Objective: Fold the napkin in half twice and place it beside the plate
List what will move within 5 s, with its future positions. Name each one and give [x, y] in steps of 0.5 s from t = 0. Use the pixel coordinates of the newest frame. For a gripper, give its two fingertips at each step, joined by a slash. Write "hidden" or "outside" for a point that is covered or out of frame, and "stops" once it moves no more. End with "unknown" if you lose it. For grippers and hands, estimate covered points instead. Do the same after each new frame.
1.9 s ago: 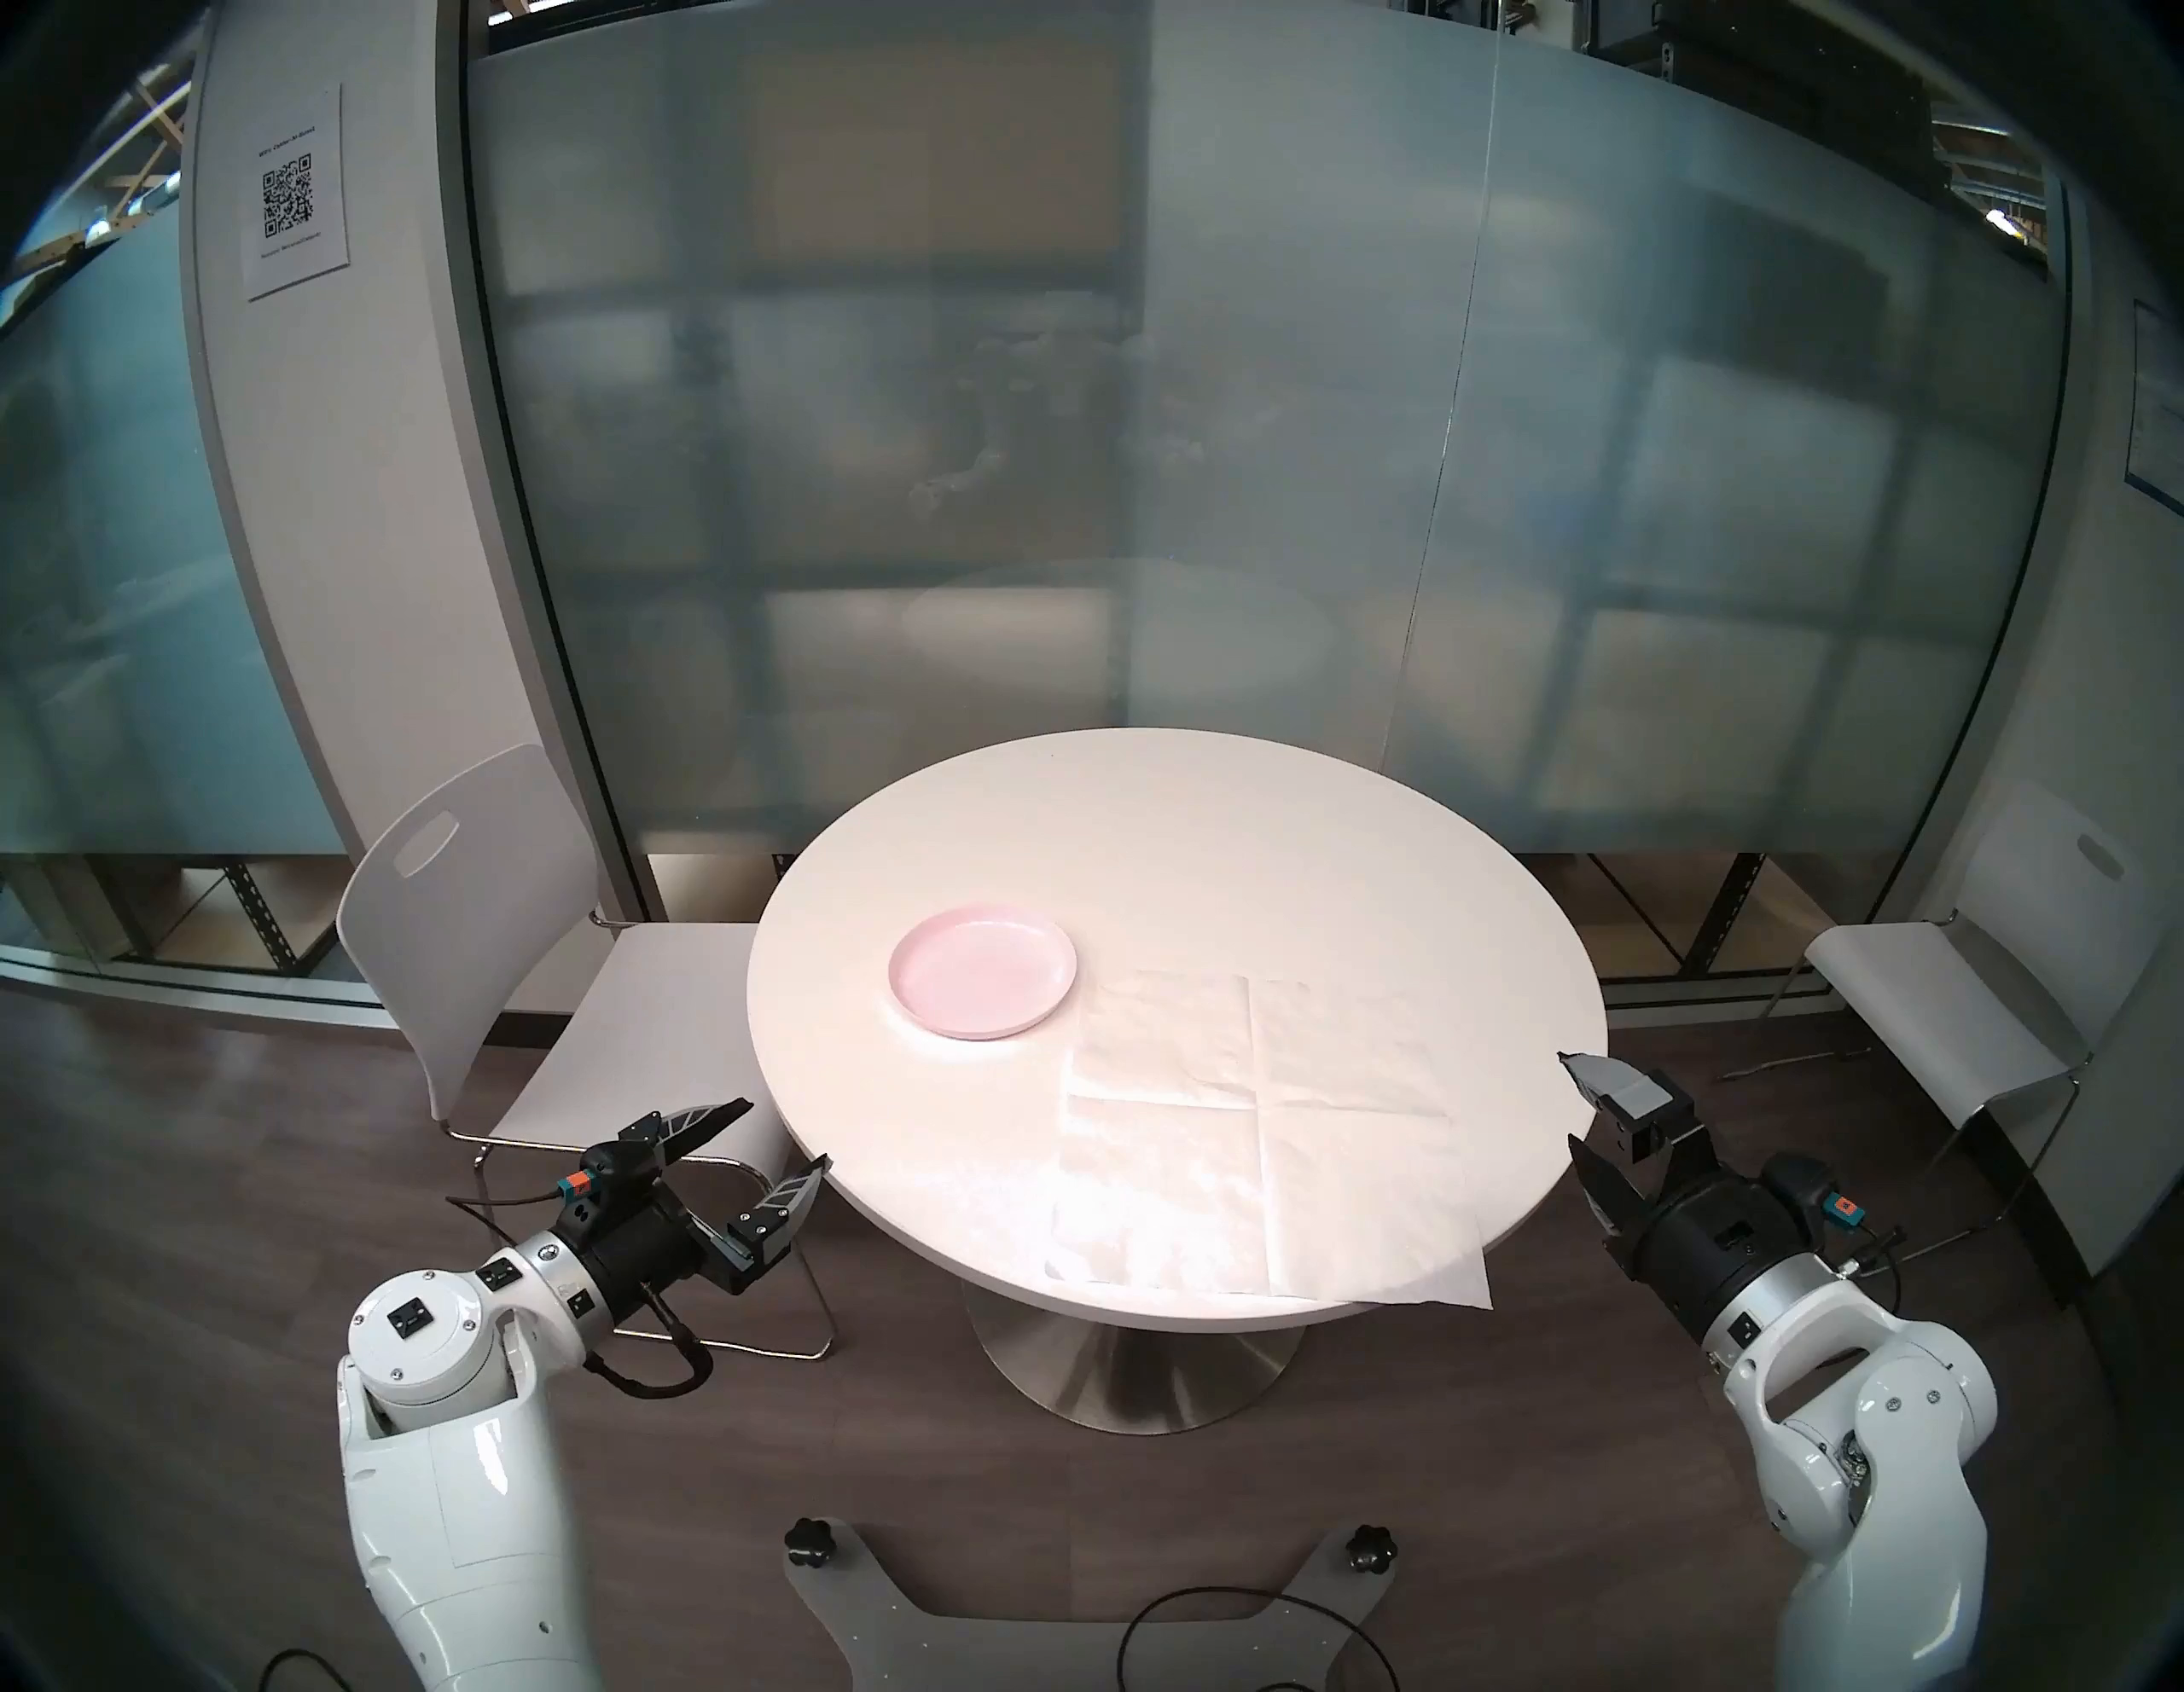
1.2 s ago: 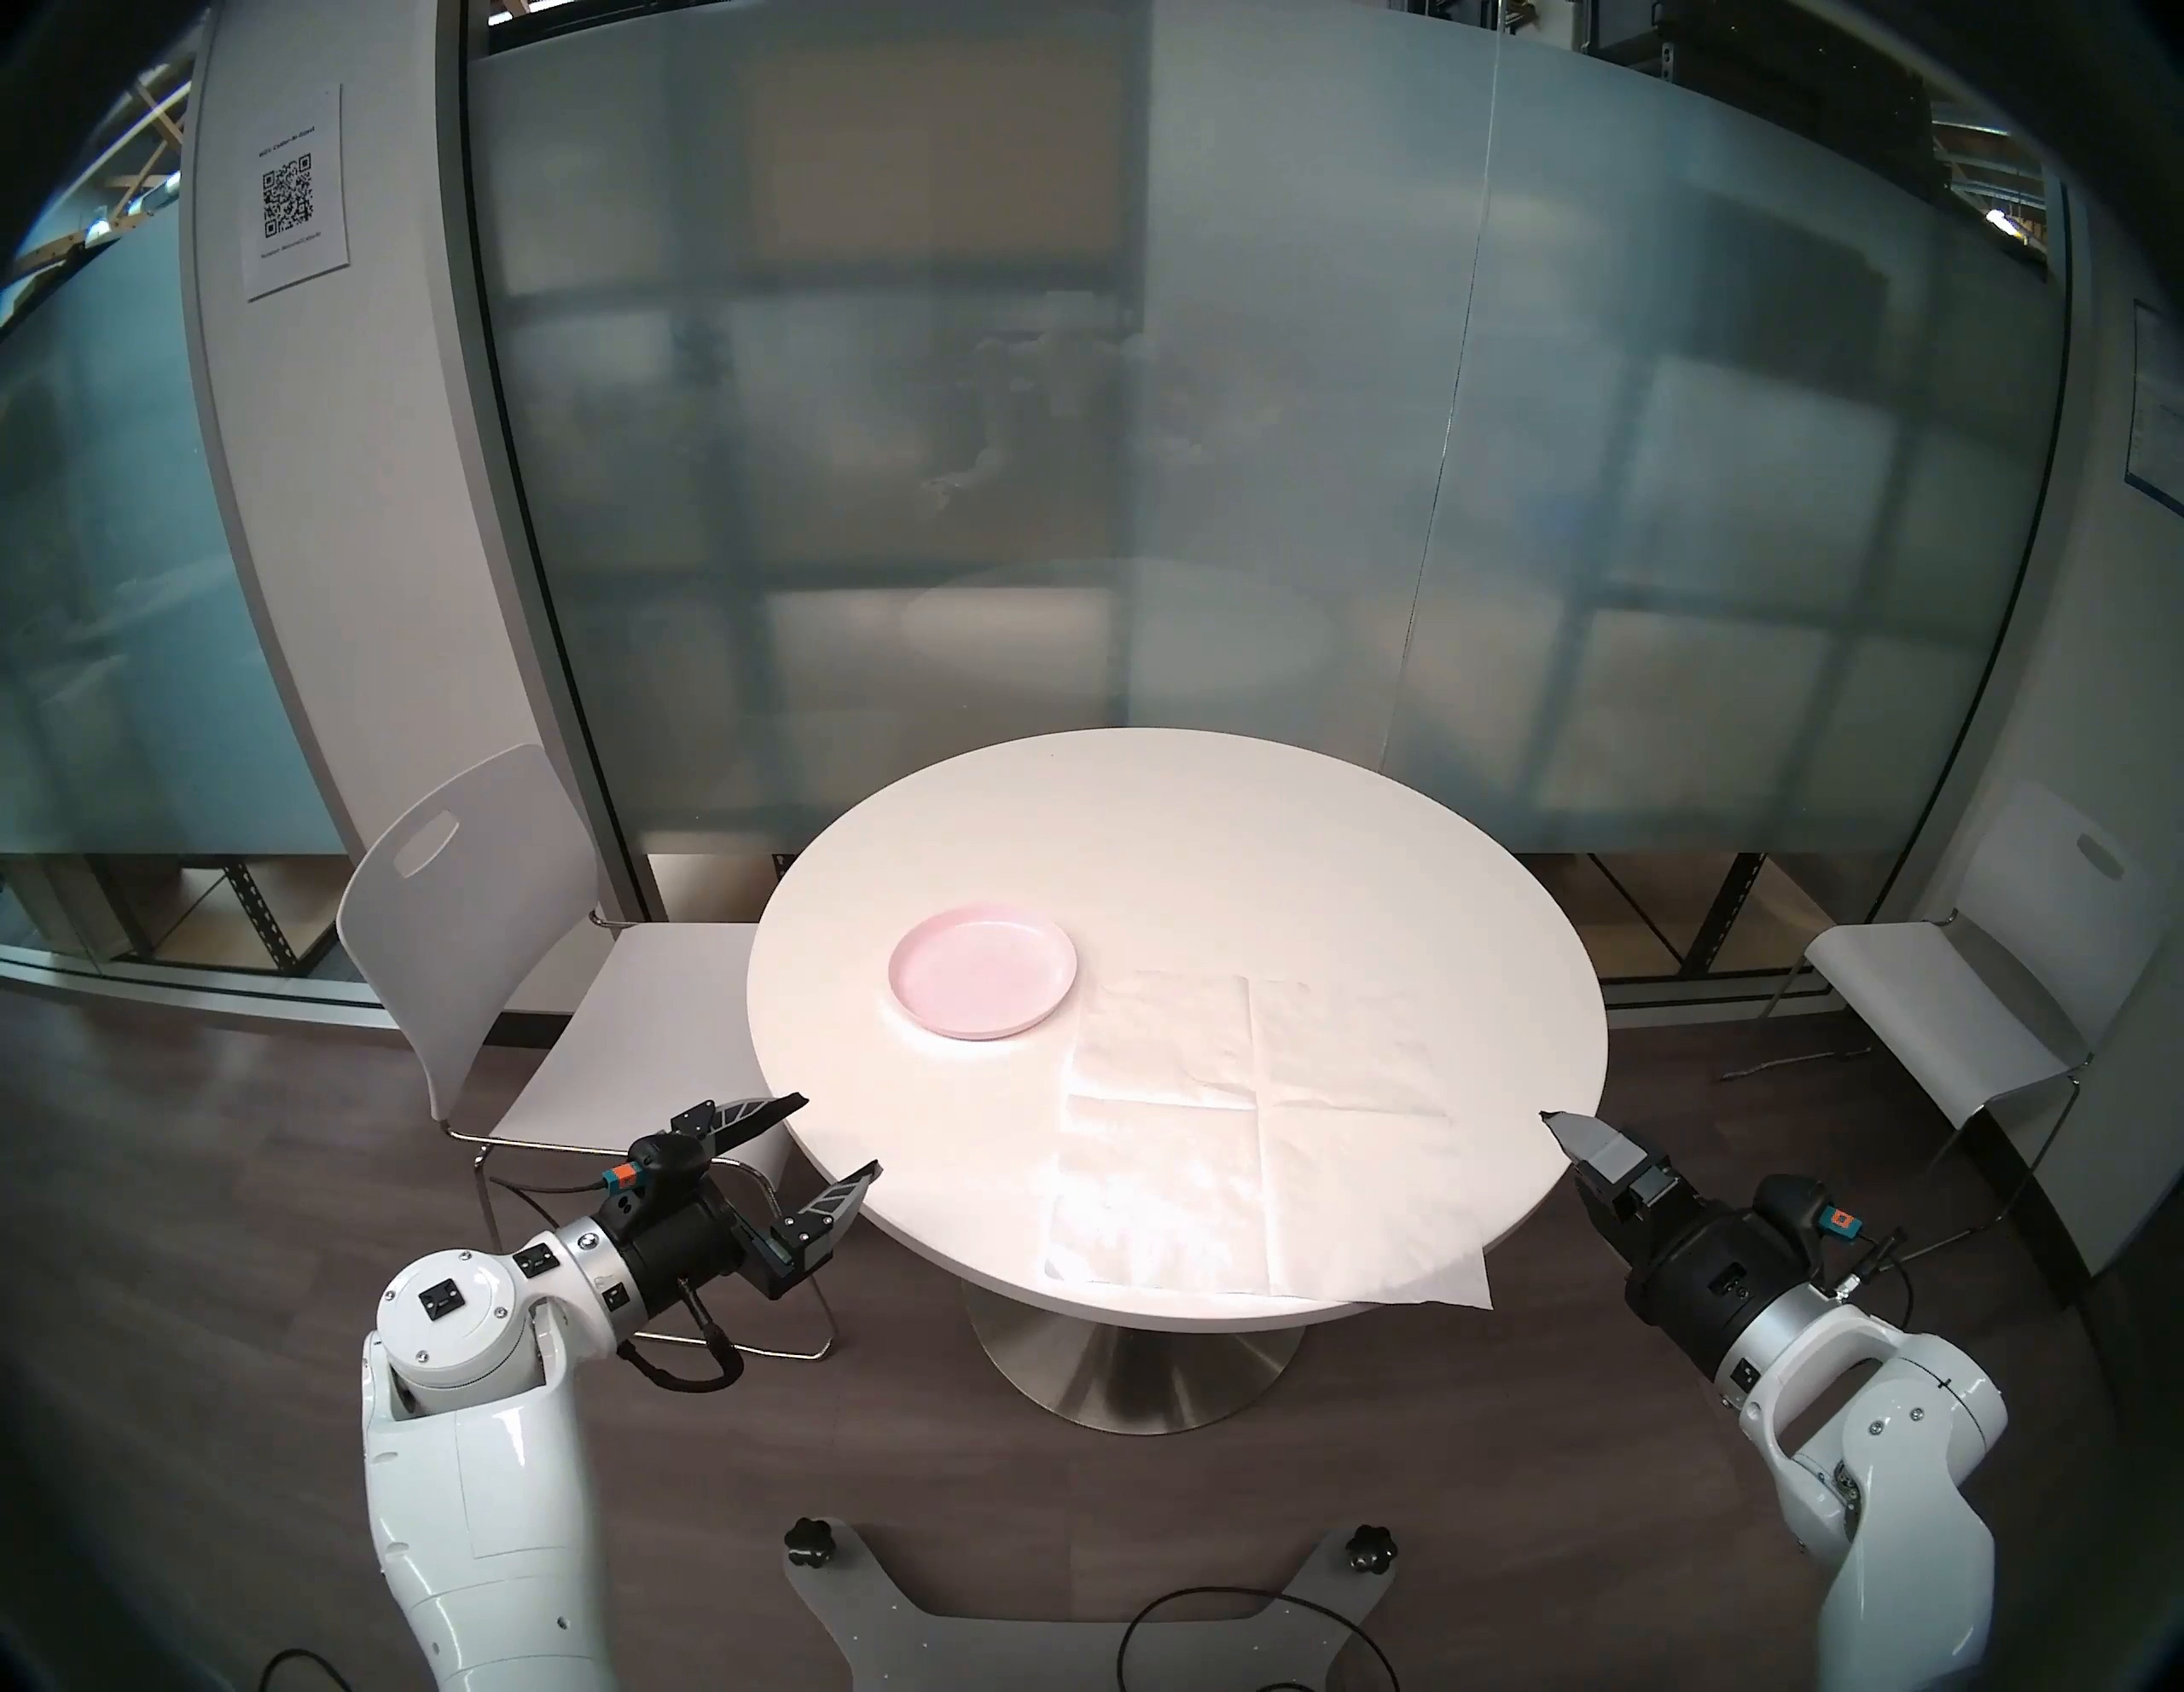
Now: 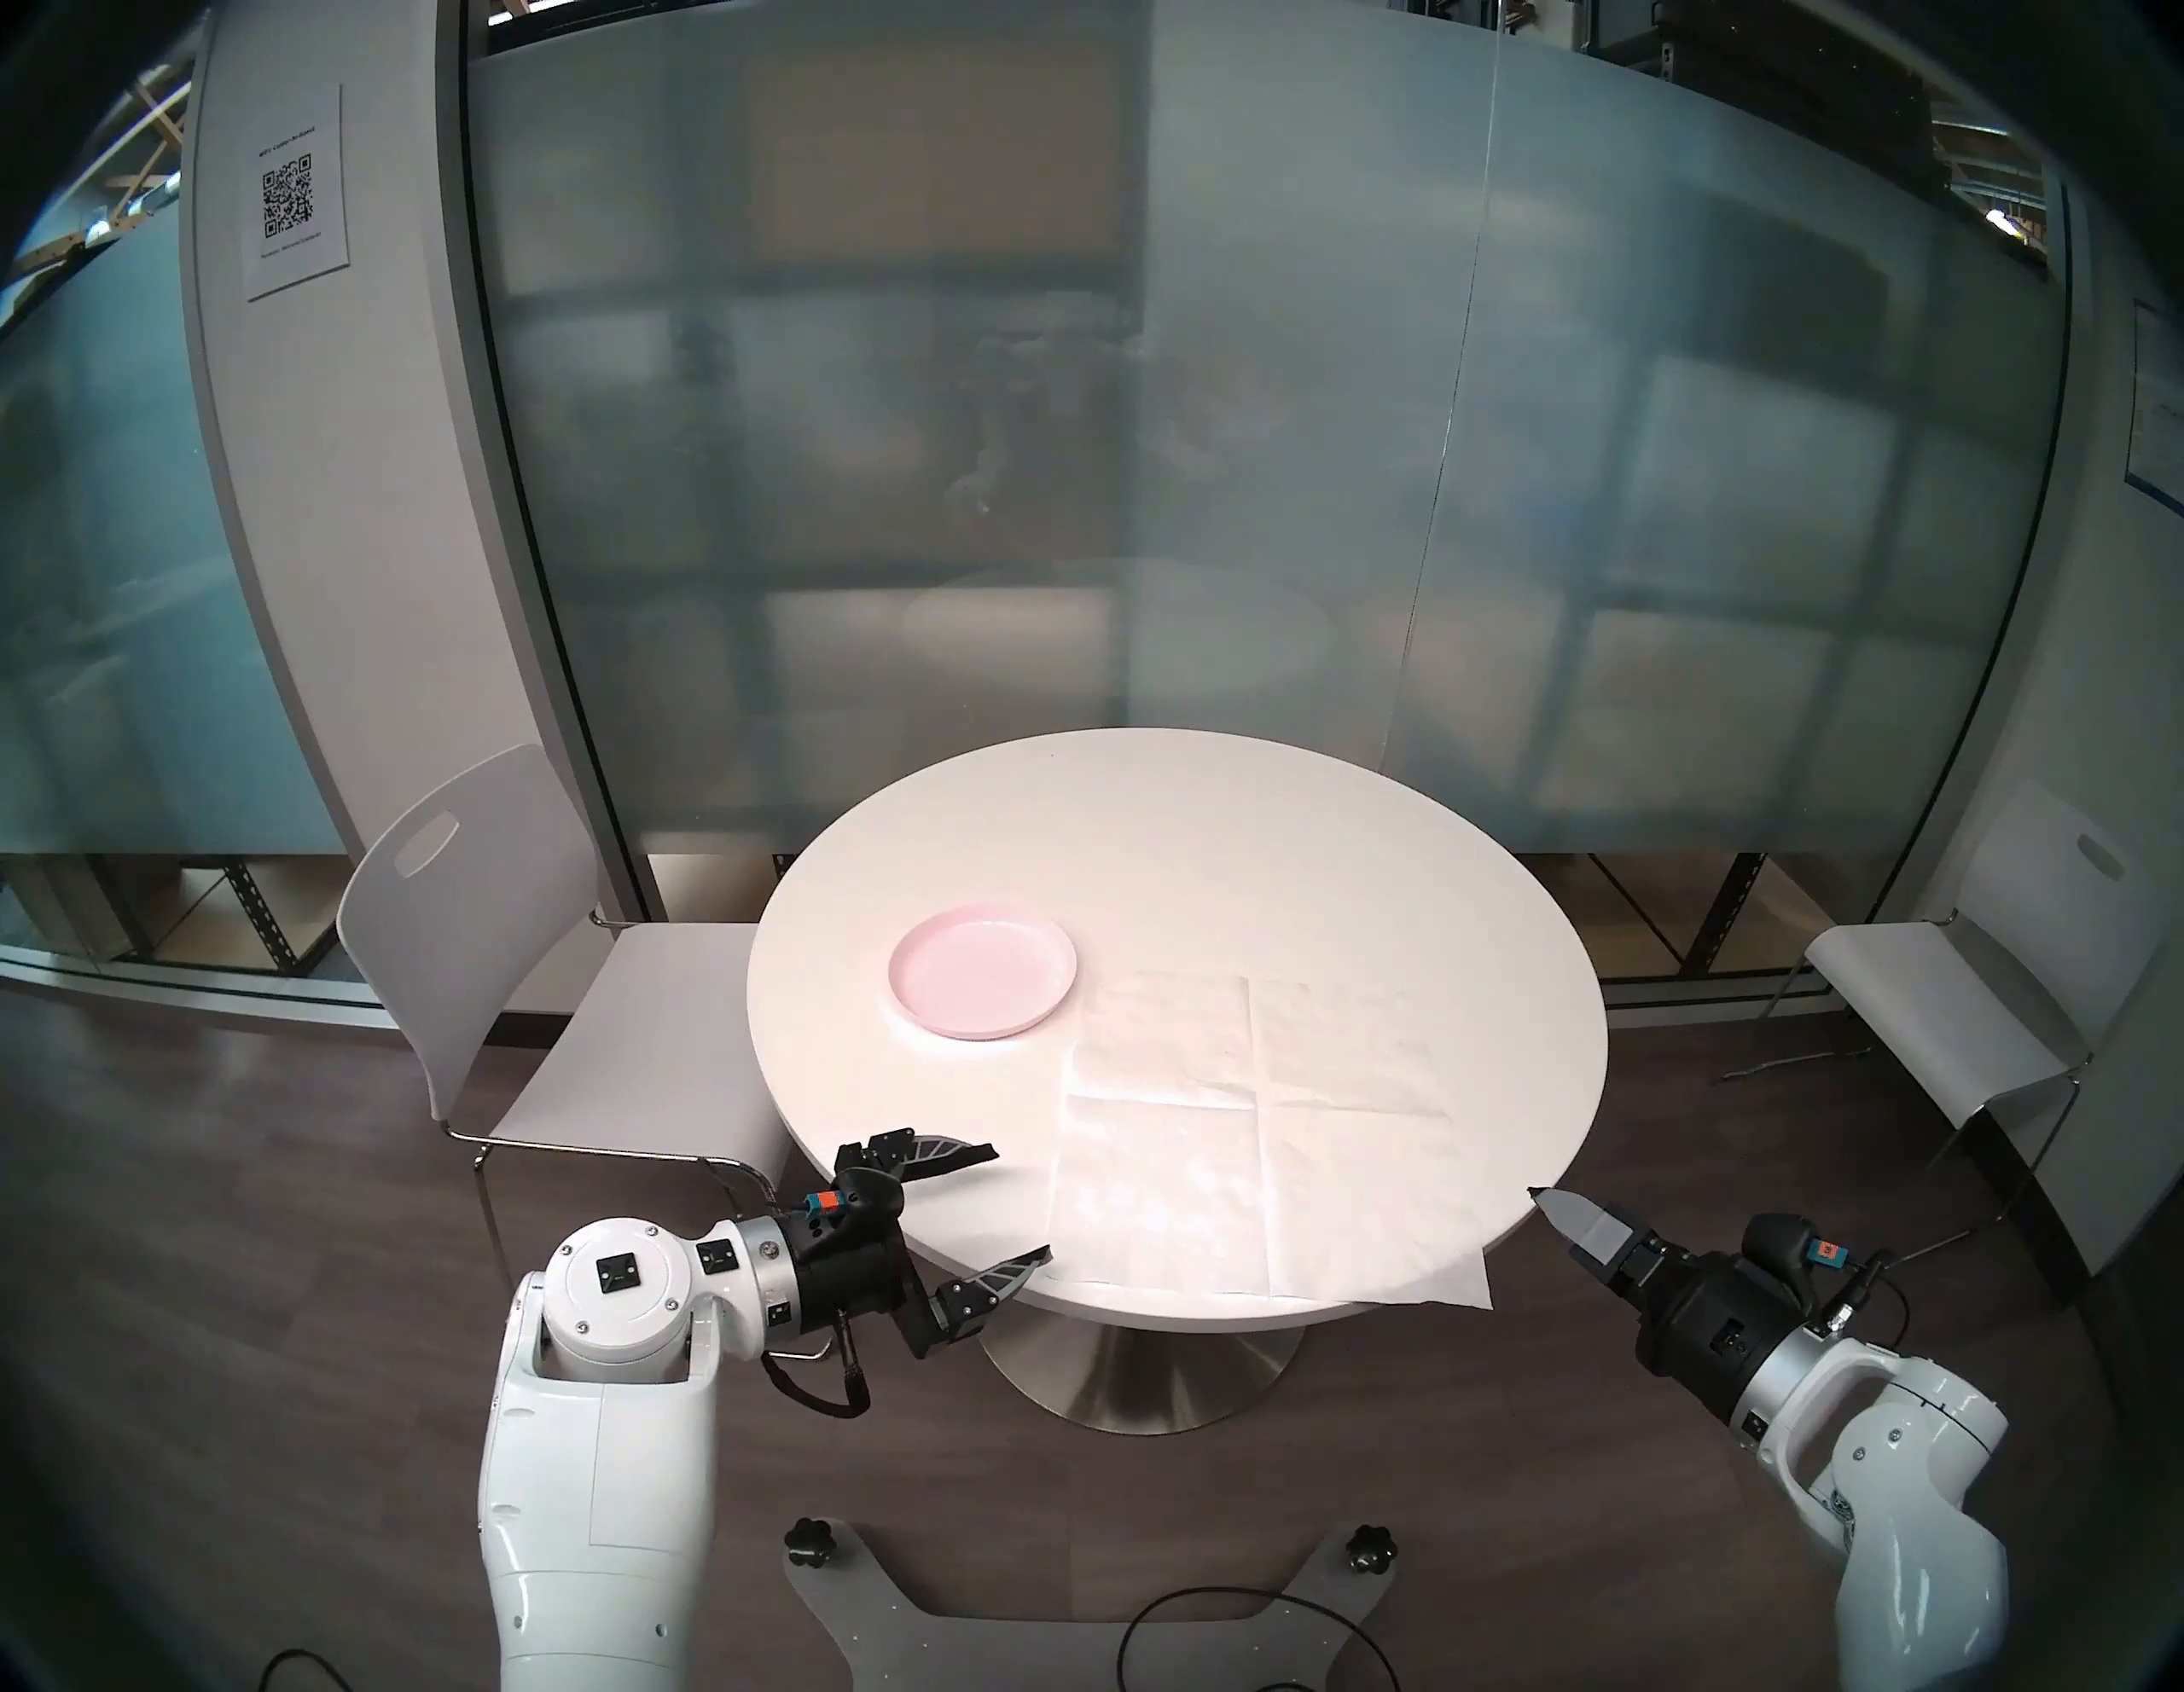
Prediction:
robot's left gripper: [1000, 1155]/[1050, 1246] [1029, 1140]/[1077, 1231] [1014, 1152]/[1062, 1237] [1031, 1158]/[1082, 1241] [1034, 1162]/[1085, 1244] [1039, 1170]/[1087, 1251] [1064, 1177]/[1111, 1257] [1072, 1197]/[1120, 1273] [1076, 1187]/[1123, 1263] [1074, 1212]/[1104, 1262] [1075, 1204]/[1101, 1247]
robot's right gripper: [1573, 1240]/[1528, 1196] [1554, 1254]/[1507, 1218] [1536, 1258]/[1483, 1238] [1521, 1240]/[1456, 1252] [1516, 1214]/[1452, 1239] [1495, 1222]/[1433, 1244] [1478, 1217]/[1416, 1241] [1464, 1201]/[1401, 1230] stops

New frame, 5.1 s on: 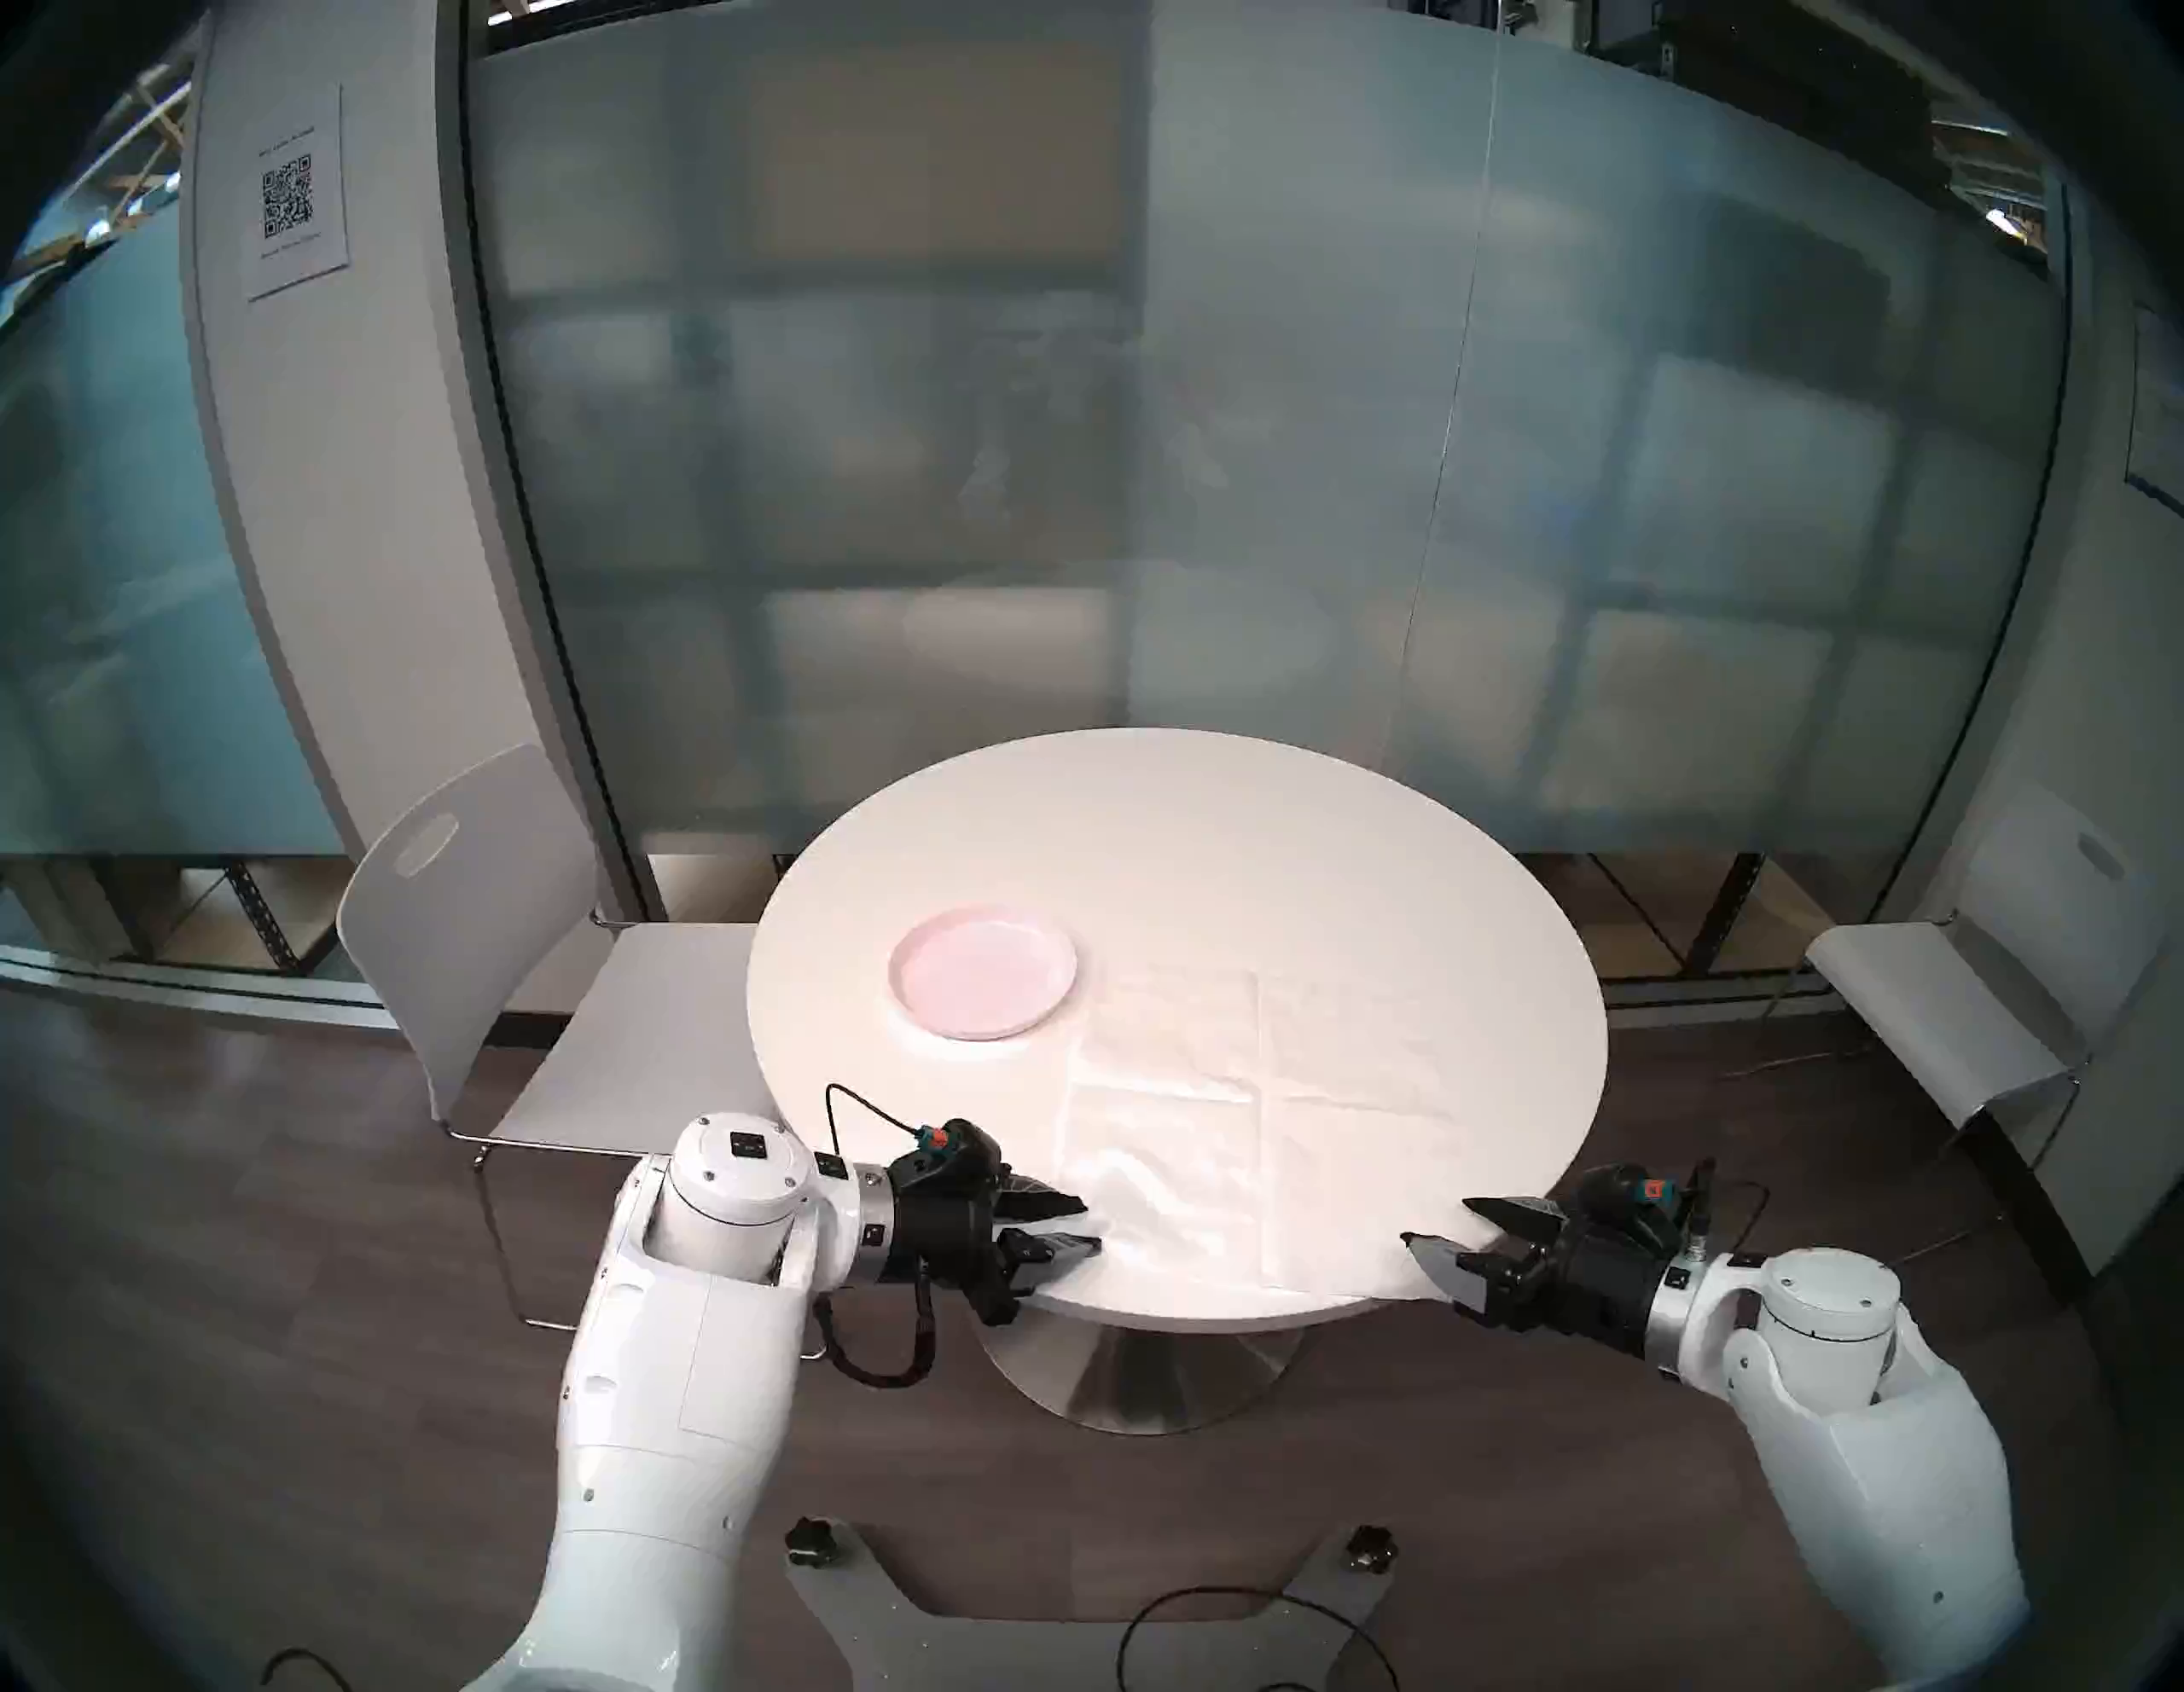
white paper napkin: [1263, 1133] [1259, 1136] [1251, 1151] [1244, 1167] [1233, 1165] [1235, 1173] [1232, 1201] [1228, 1218] [1234, 1209] [1230, 1216] [1215, 1212]
robot's left gripper: [1077, 1205]/[1097, 1240] [1079, 1209]/[1096, 1237] [1073, 1240]/[1076, 1247] [1065, 1232]/[1067, 1237] [1049, 1193]/[1053, 1196] [1057, 1217]/[1061, 1220] [1061, 1260]/[1063, 1262] [1062, 1306]/[1063, 1309] [1068, 1258]/[1069, 1261] [1074, 1294]/[1075, 1297] [1075, 1266]/[1076, 1270]
robot's right gripper: [1465, 1204]/[1405, 1237] [1463, 1208]/[1403, 1241] [1483, 1198]/[1423, 1229] [1511, 1155]/[1448, 1177] [1518, 1141]/[1457, 1160] [1524, 1135]/[1464, 1155] [1530, 1133]/[1470, 1153] [1520, 1165]/[1462, 1190] [1489, 1173]/[1433, 1200] [1426, 1187]/[1372, 1219] [1400, 1178]/[1347, 1216]

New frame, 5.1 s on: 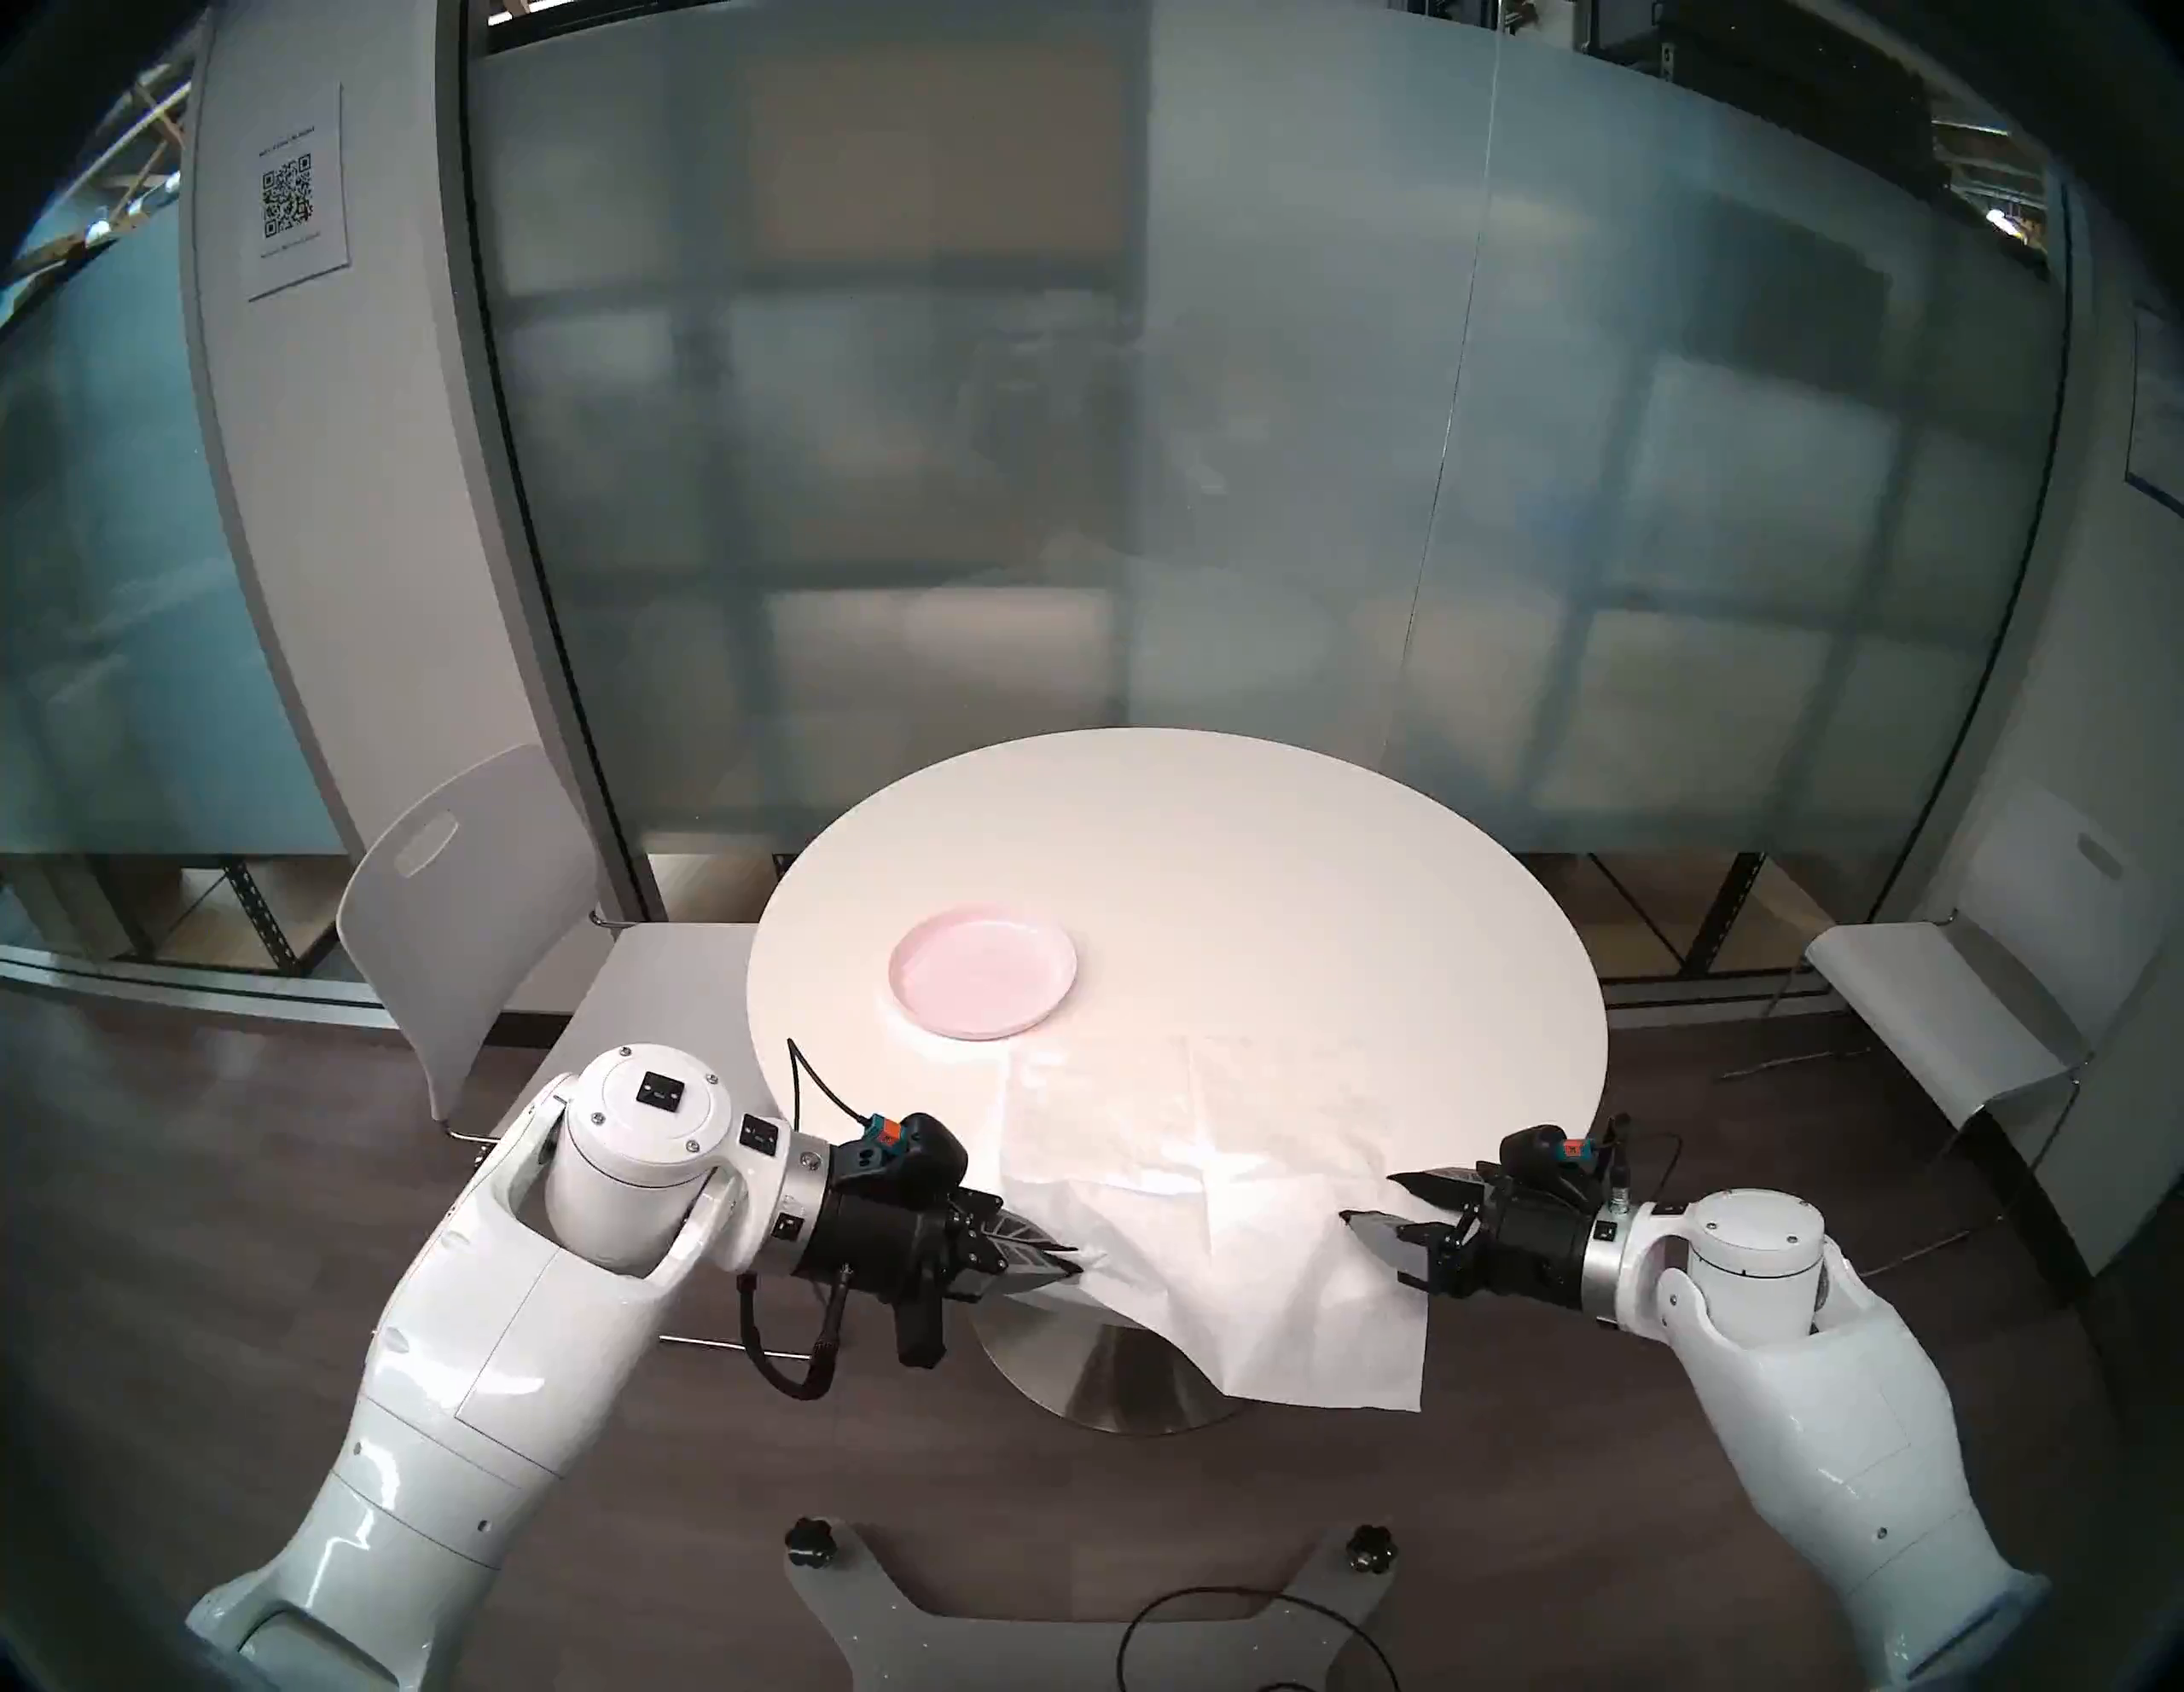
white paper napkin: [1211, 1211] [1207, 1213] [1215, 1208] [1230, 1194] [1239, 1179] [1244, 1166] [1246, 1155] [1246, 1144] [1252, 1133] [1268, 1123] [1280, 1126]
robot's left gripper: [1074, 1259]/[1074, 1263] [1078, 1256]/[1079, 1260] [1122, 1274]/[1122, 1278] [1150, 1194]/[1150, 1198] [1206, 1225]/[1205, 1230] [1249, 1195]/[1248, 1200] [1269, 1191]/[1268, 1196] [1279, 1176]/[1278, 1181] [1313, 1145]/[1312, 1148] [1318, 1154]/[1315, 1169] [1344, 1146]/[1341, 1161]
robot's right gripper: [1394, 1179]/[1341, 1218] [1382, 1179]/[1332, 1220] [1385, 1179]/[1334, 1218] [1377, 1172]/[1325, 1211] [1356, 1154]/[1303, 1194] [1327, 1135]/[1273, 1174] [1307, 1122]/[1254, 1159] [1302, 1115]/[1251, 1149] [1307, 1101]/[1262, 1133] [1339, 1087]/[1298, 1118] [1353, 1091]/[1314, 1124]

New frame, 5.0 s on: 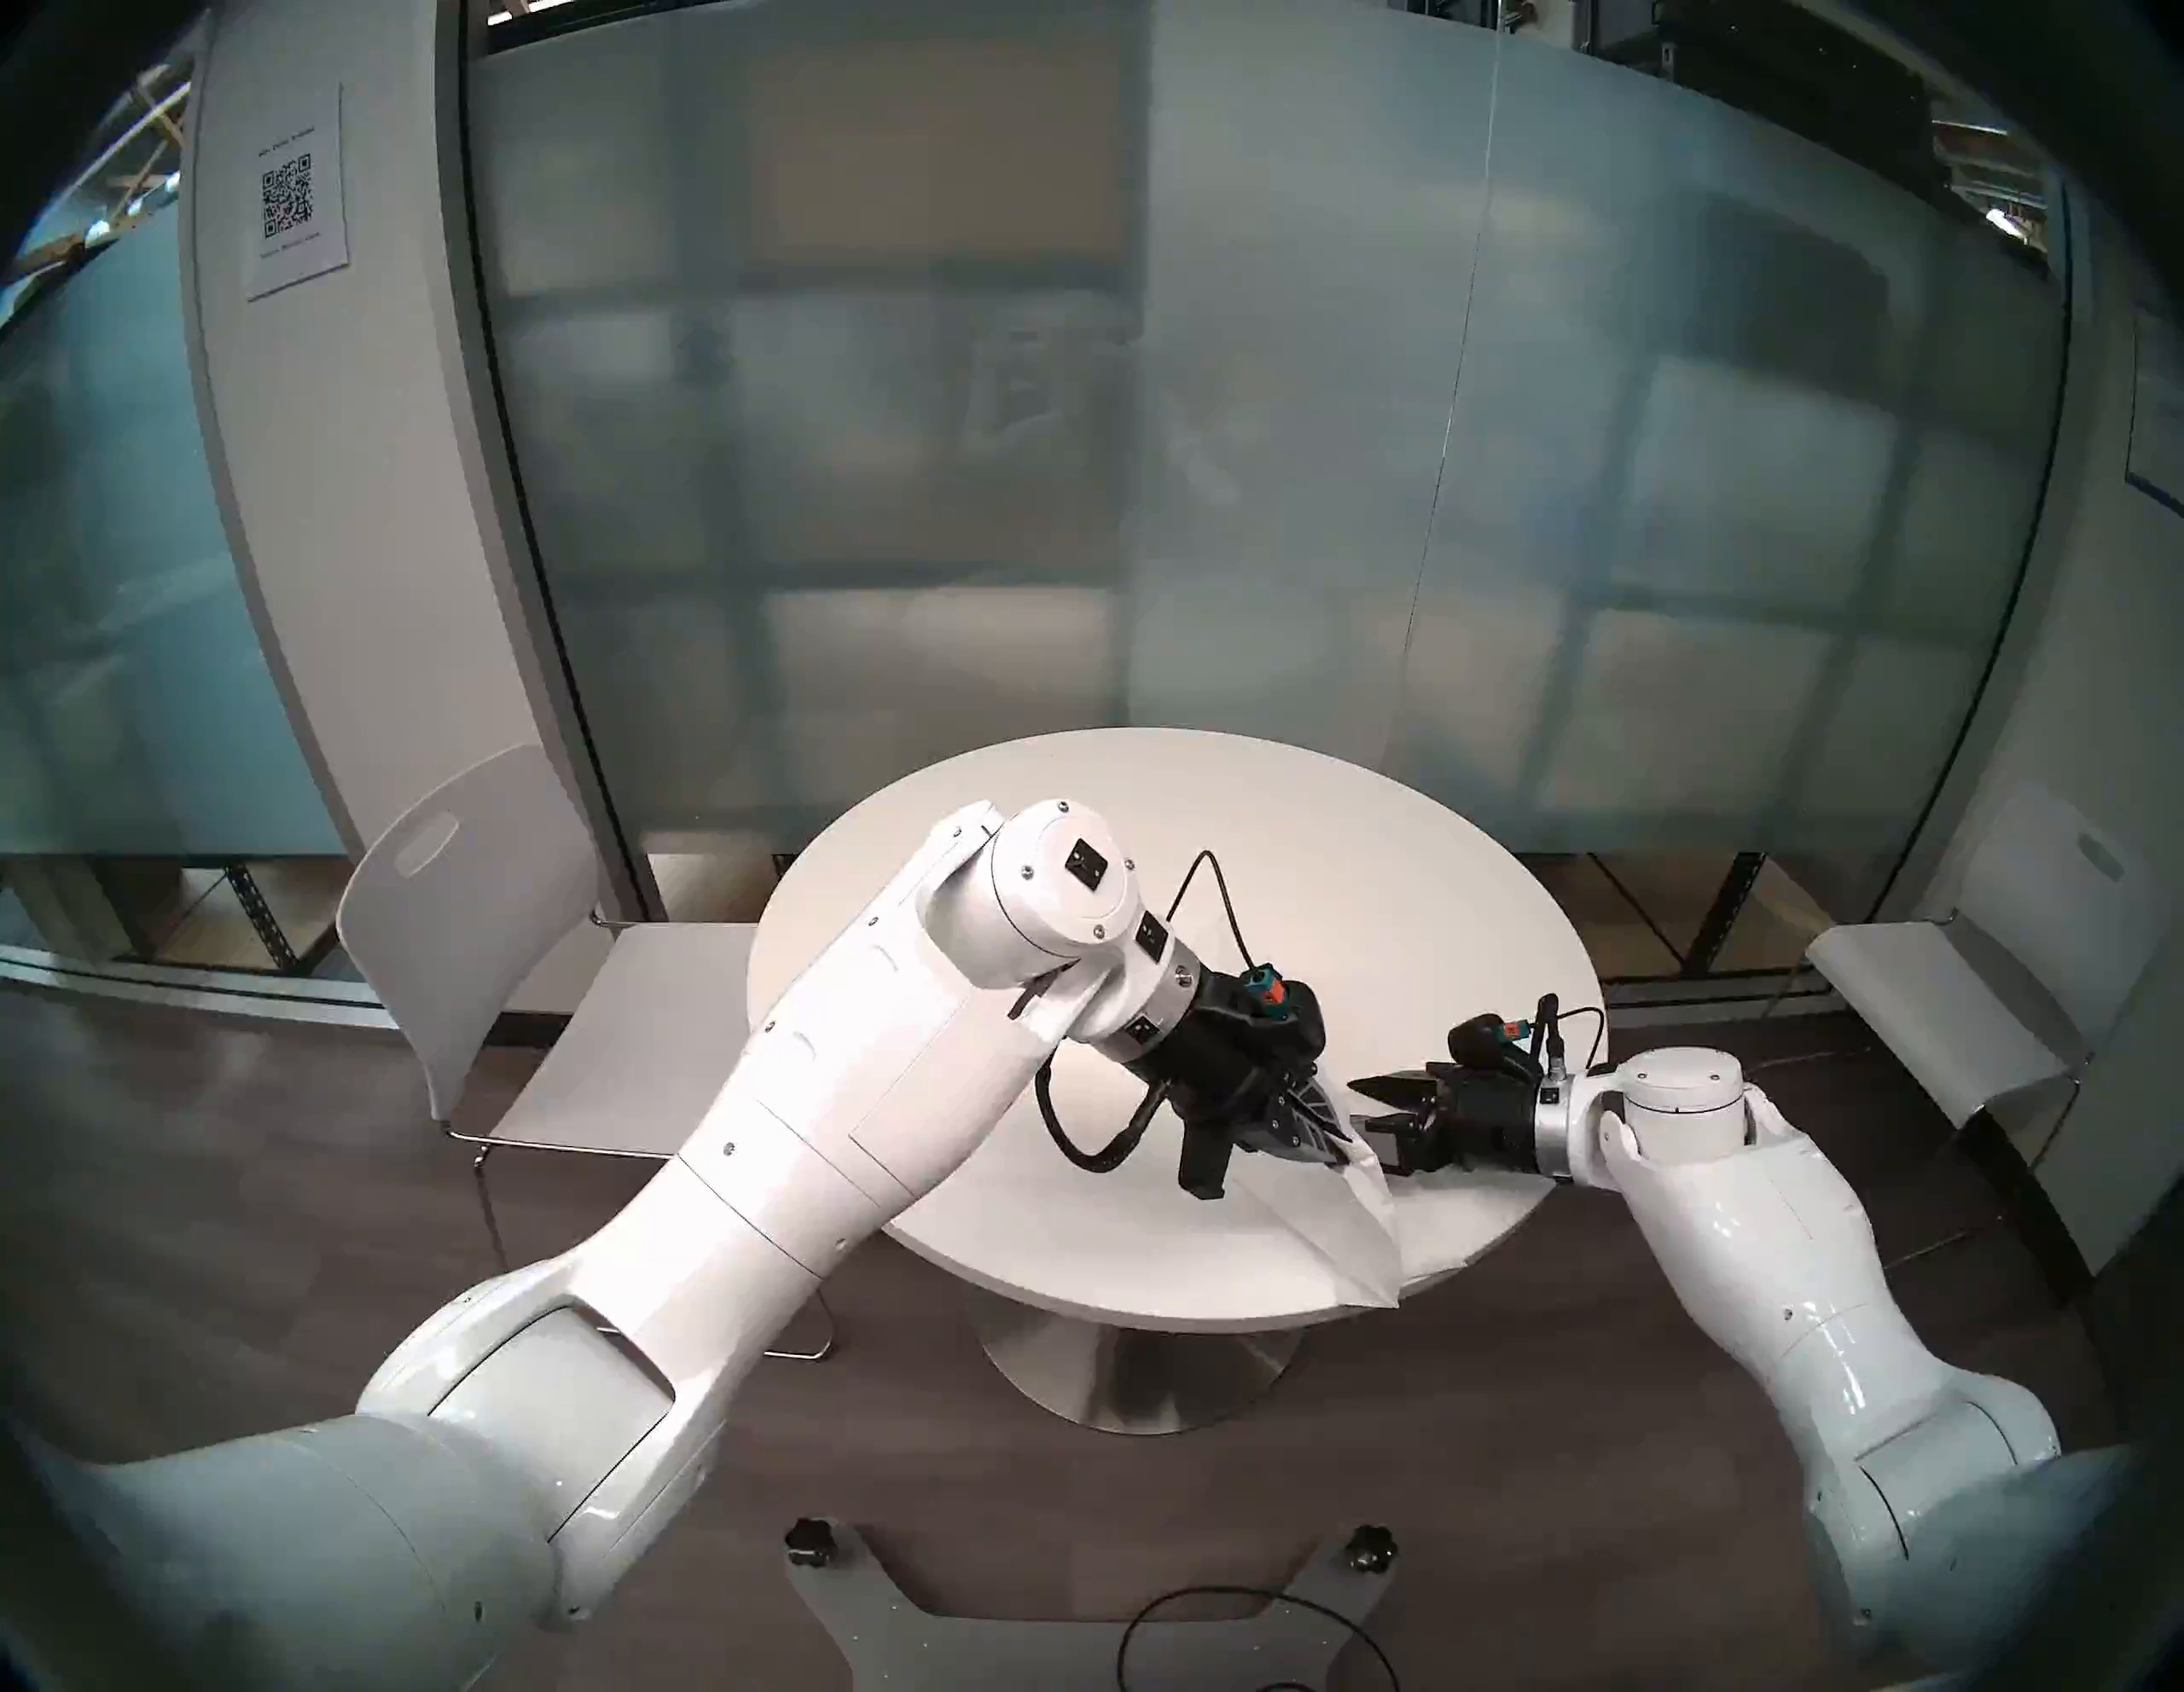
robot's left gripper: [1344, 1146]/[1341, 1161] [1363, 1128]/[1360, 1142] [1348, 1109]/[1340, 1157] [1347, 1080]/[1328, 1187] stops
robot's right gripper: [1353, 1091]/[1314, 1124] [1360, 1096]/[1327, 1132] [1363, 1097]/[1334, 1136] [1370, 1096]/[1343, 1135] [1374, 1093]/[1345, 1133] [1367, 1096]/[1336, 1135] [1361, 1096]/[1327, 1136] [1373, 1087]/[1335, 1115] [1390, 1072]/[1350, 1088] [1390, 1071]/[1350, 1088] [1390, 1100]/[1352, 1141]

